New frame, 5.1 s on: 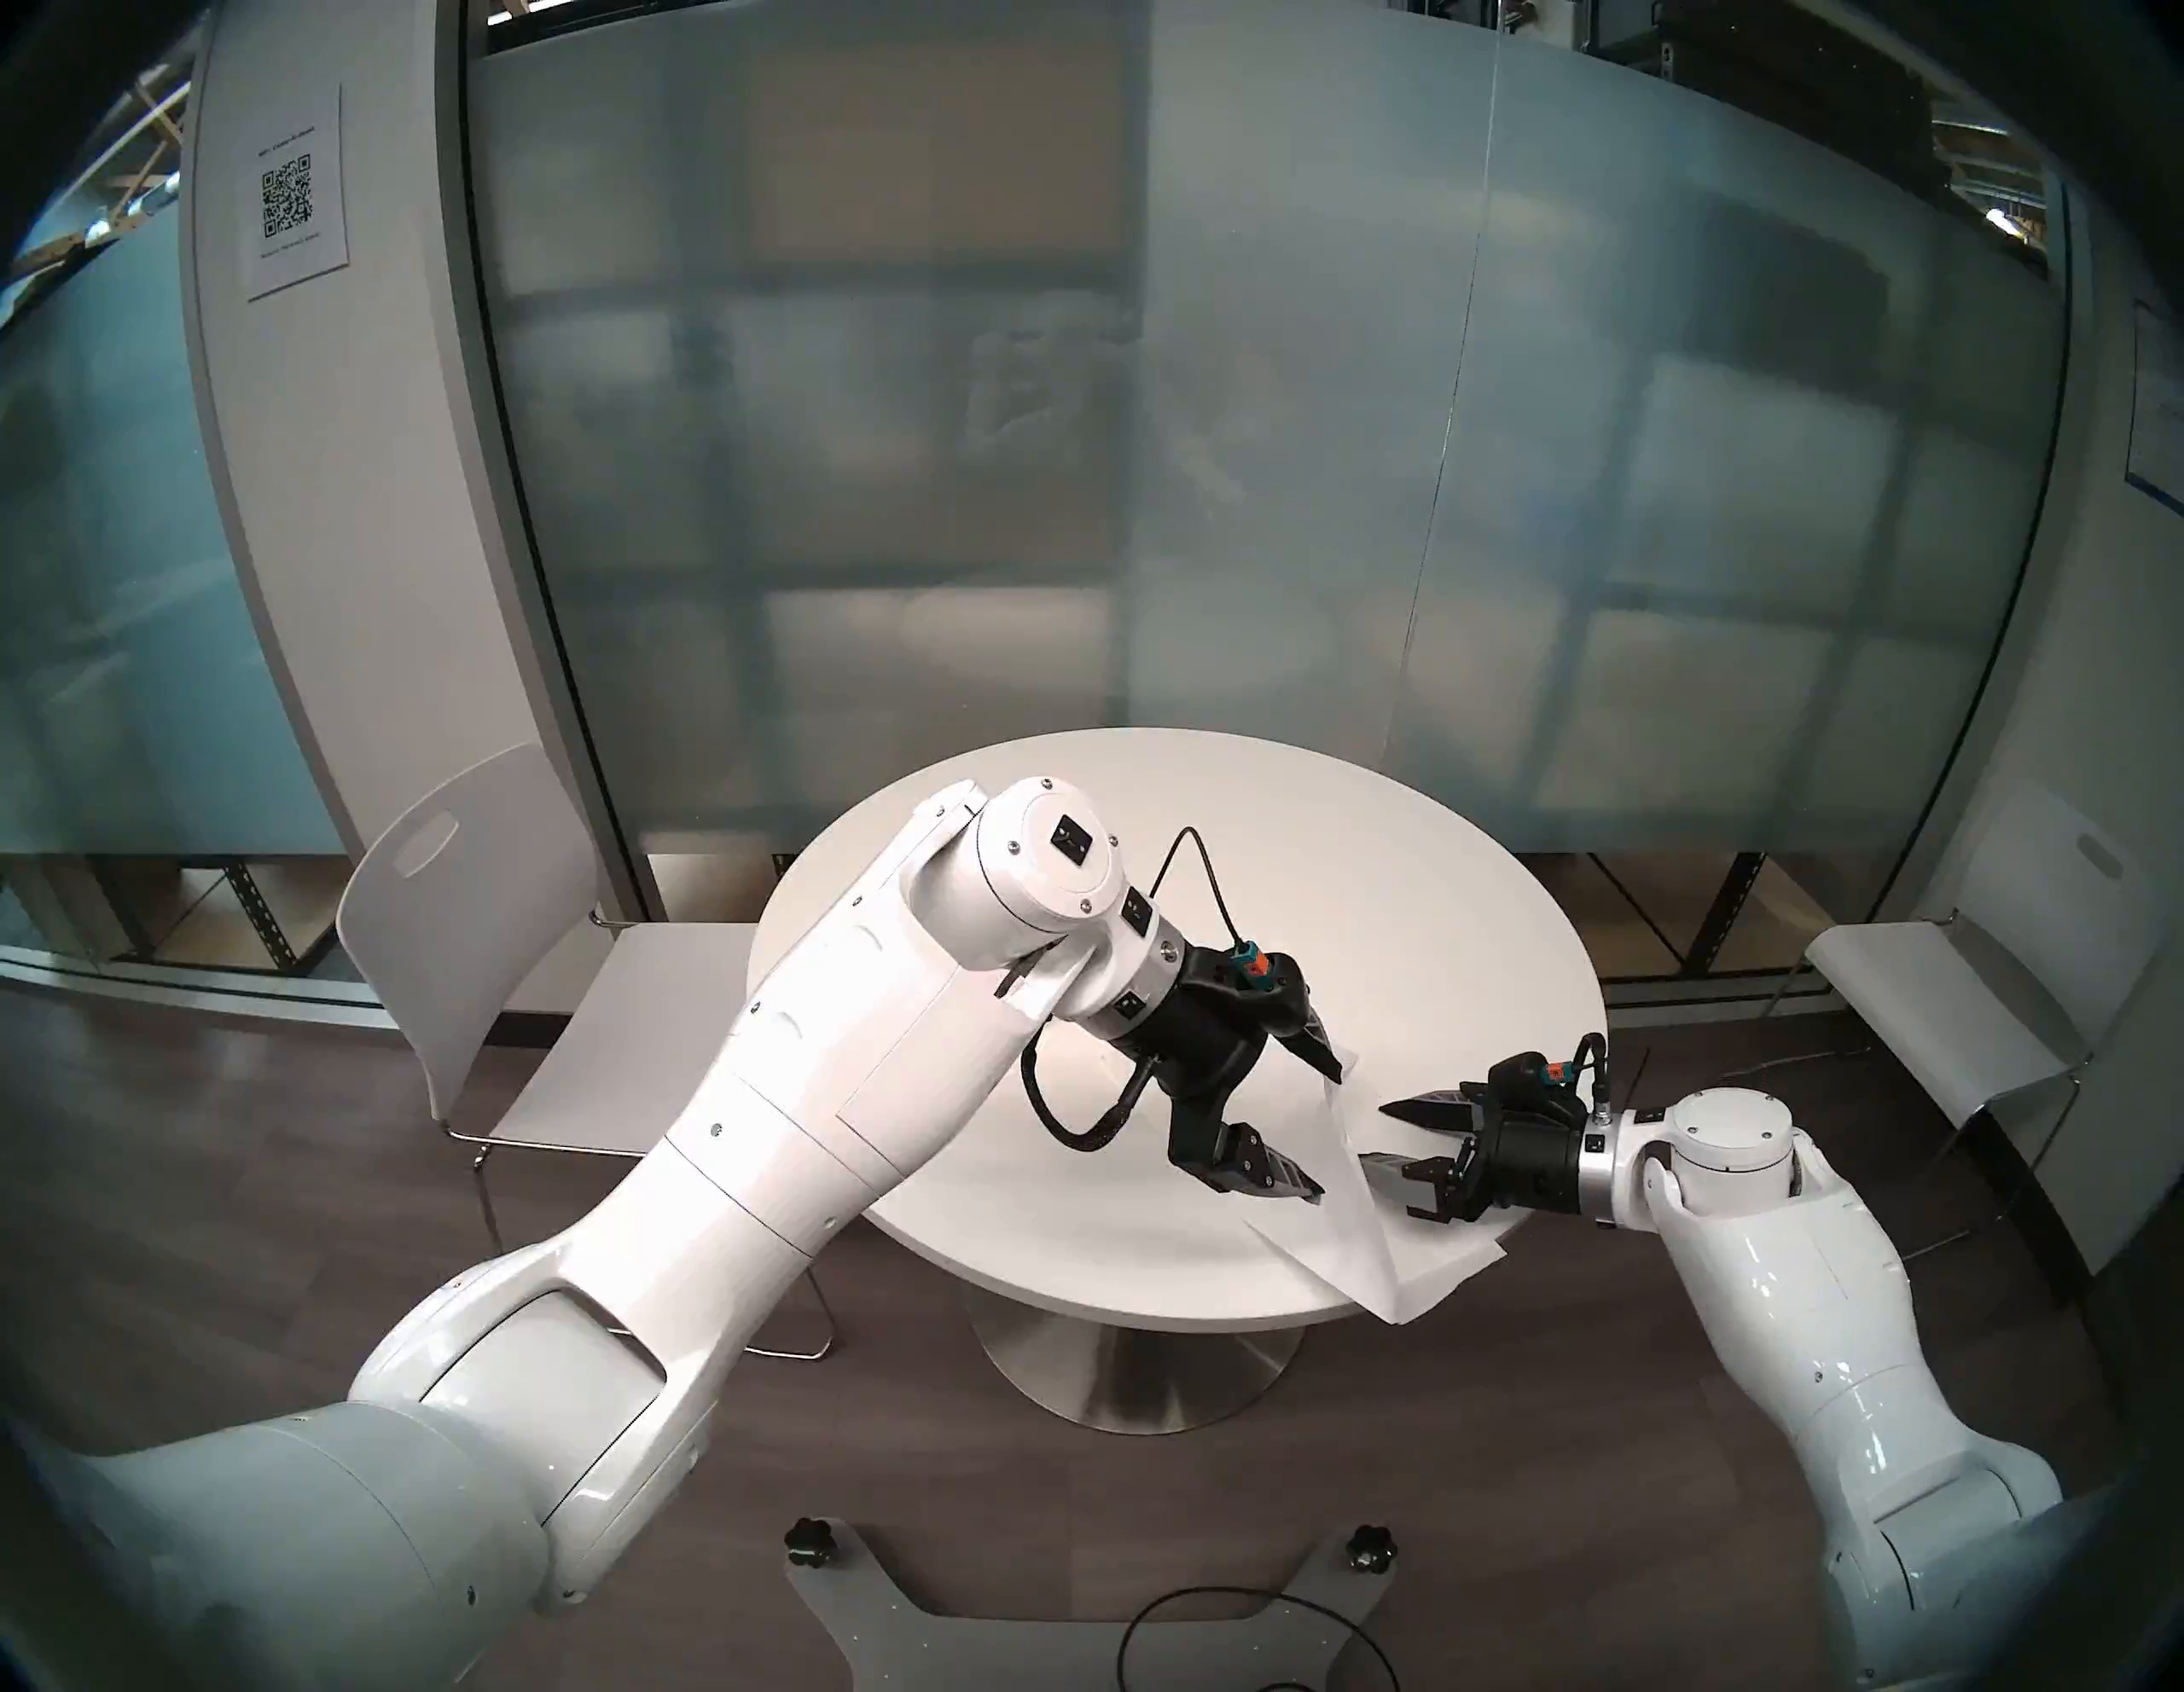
white paper napkin: [1293, 1143] [1293, 1146] [1292, 1152] [1290, 1160] [1280, 1152] [1270, 1145] [1258, 1143] [1252, 1147] [1256, 1156] [1249, 1164] [1229, 1162]
robot's left gripper: [1337, 1076]/[1320, 1183] [1337, 1076]/[1320, 1184] [1337, 1076]/[1320, 1184] [1346, 1052]/[1329, 1162] [1303, 1014]/[1295, 1122] [1163, 941]/[1164, 1052] [1031, 966]/[1042, 1073] [994, 965]/[1015, 1068] [1049, 1055]/[1065, 1151] [1101, 1054]/[1119, 1144] [1129, 1042]/[1150, 1125]
robot's right gripper: [1384, 1109]/[1347, 1155] [1380, 1118]/[1346, 1174] [1368, 1129]/[1335, 1187] [1364, 1126]/[1332, 1183] [1345, 1125]/[1313, 1183] [1326, 1106]/[1291, 1163] [1305, 1096]/[1272, 1153] [1303, 1110]/[1272, 1170] [1333, 1129]/[1302, 1190] [1337, 1141]/[1306, 1203] [1295, 1125]/[1260, 1187]

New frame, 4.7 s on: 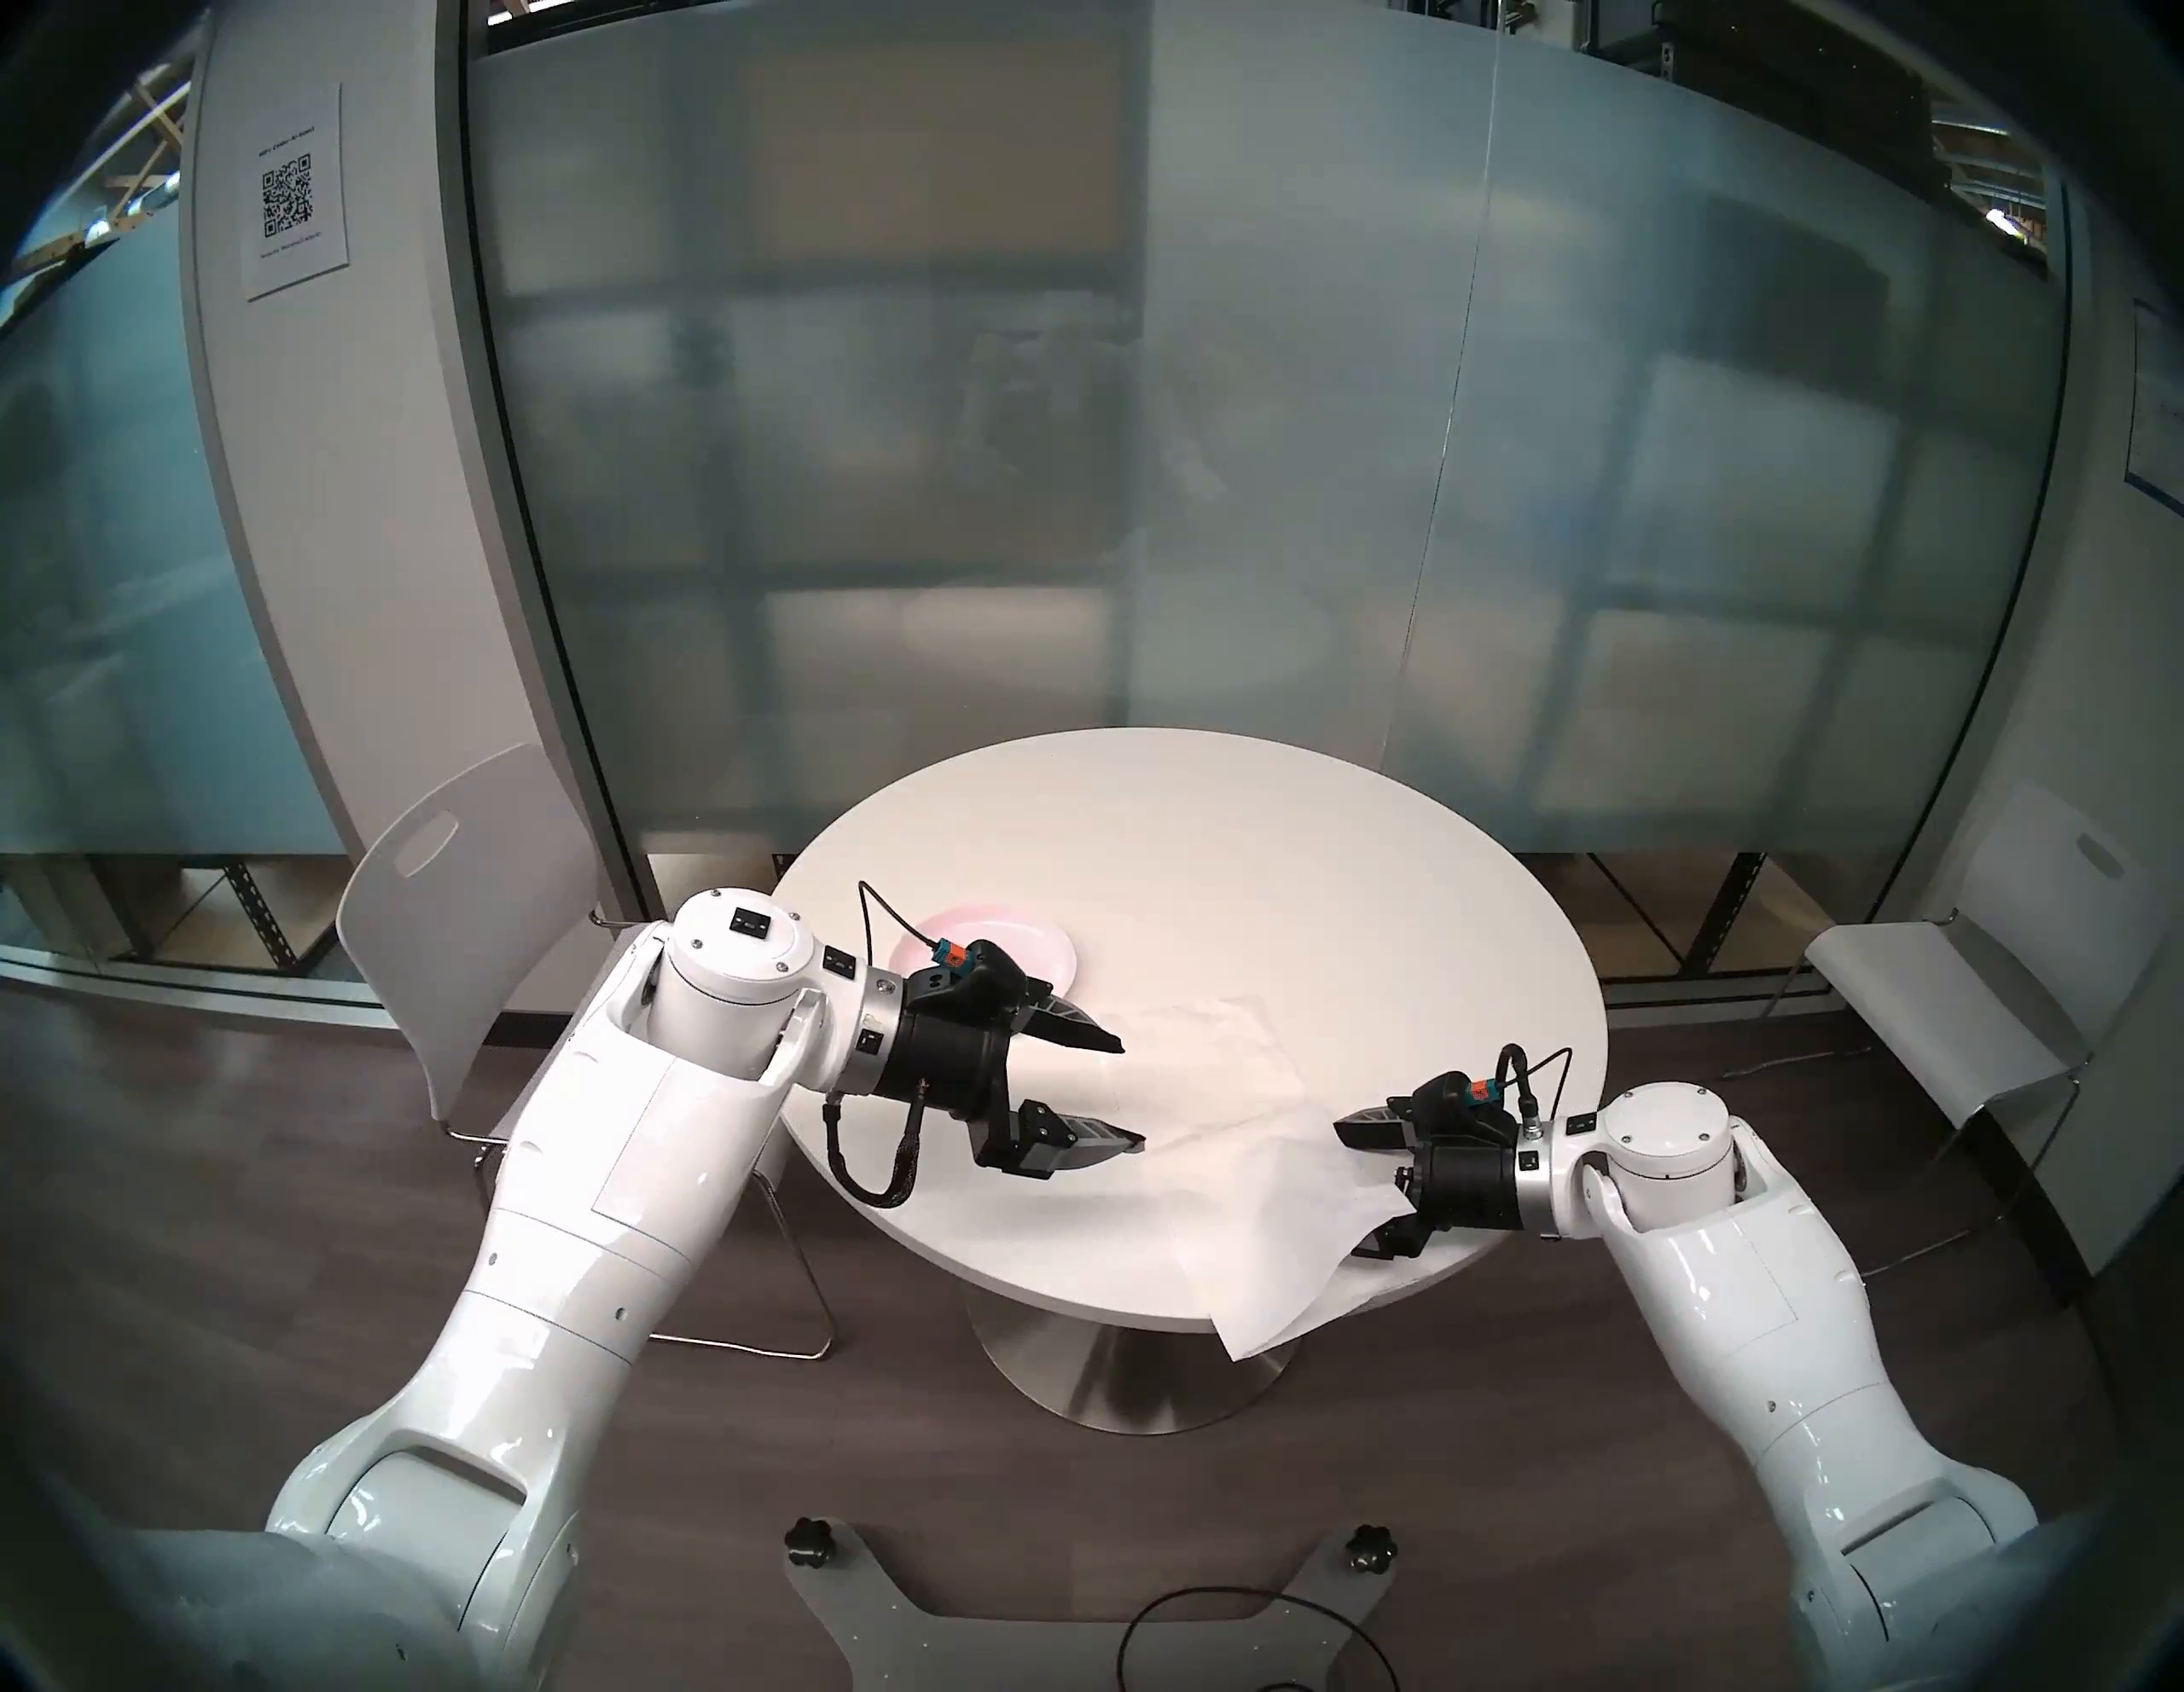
white paper napkin: [1242, 1167] [1222, 1159] [1211, 1157] [1208, 1160] [1208, 1160] [1206, 1162] [1201, 1165] [1194, 1169] stops
robot's left gripper: [1118, 1048]/[1138, 1134] [1136, 1052]/[1156, 1134] [1145, 1098]/[1166, 1175] [1127, 1086]/[1154, 1157] [1121, 1078]/[1149, 1151] [1126, 1083]/[1150, 1160] [1115, 1092]/[1137, 1167] [1109, 1091]/[1125, 1166] [1103, 1087]/[1111, 1162] [1129, 1038]/[1132, 1119] [1094, 1051]/[1097, 1137]
robot's right gripper: [1318, 1138]/[1286, 1200] [1284, 1122]/[1248, 1183] [1269, 1119]/[1232, 1182] [1268, 1131]/[1232, 1195] [1271, 1131]/[1237, 1195] [1274, 1128]/[1240, 1193] [1277, 1127]/[1243, 1192] [1309, 1147]/[1276, 1213] [1351, 1168]/[1320, 1235] [1354, 1165]/[1326, 1234] [1373, 1148]/[1348, 1220]

